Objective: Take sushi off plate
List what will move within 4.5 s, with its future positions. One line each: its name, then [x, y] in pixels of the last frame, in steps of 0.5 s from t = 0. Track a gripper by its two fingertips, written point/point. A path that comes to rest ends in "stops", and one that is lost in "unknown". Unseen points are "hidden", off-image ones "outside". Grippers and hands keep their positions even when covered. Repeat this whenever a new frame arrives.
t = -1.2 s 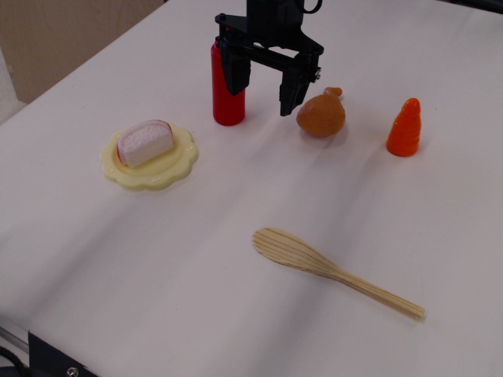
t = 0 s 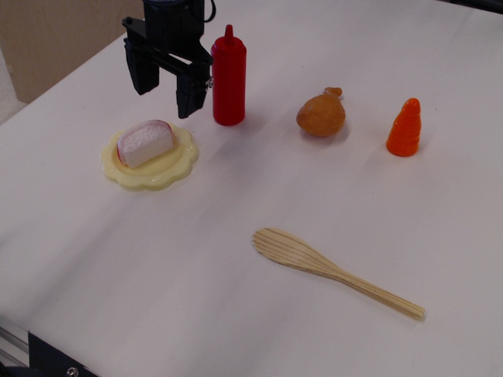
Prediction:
white and red toy sushi: [145, 144] [145, 144] [145, 144] [145, 143] [142, 142] [180, 126] [229, 138] [285, 181] [303, 182] [308, 177]
black robot gripper: [144, 93]/[185, 117] [126, 104]/[162, 129] [113, 126]/[148, 153] [120, 139]/[152, 164] [120, 140]/[149, 159] [158, 122]/[187, 144] [208, 131]/[236, 156] [265, 173]/[290, 201] [283, 174]/[306, 204] [284, 173]/[310, 206]

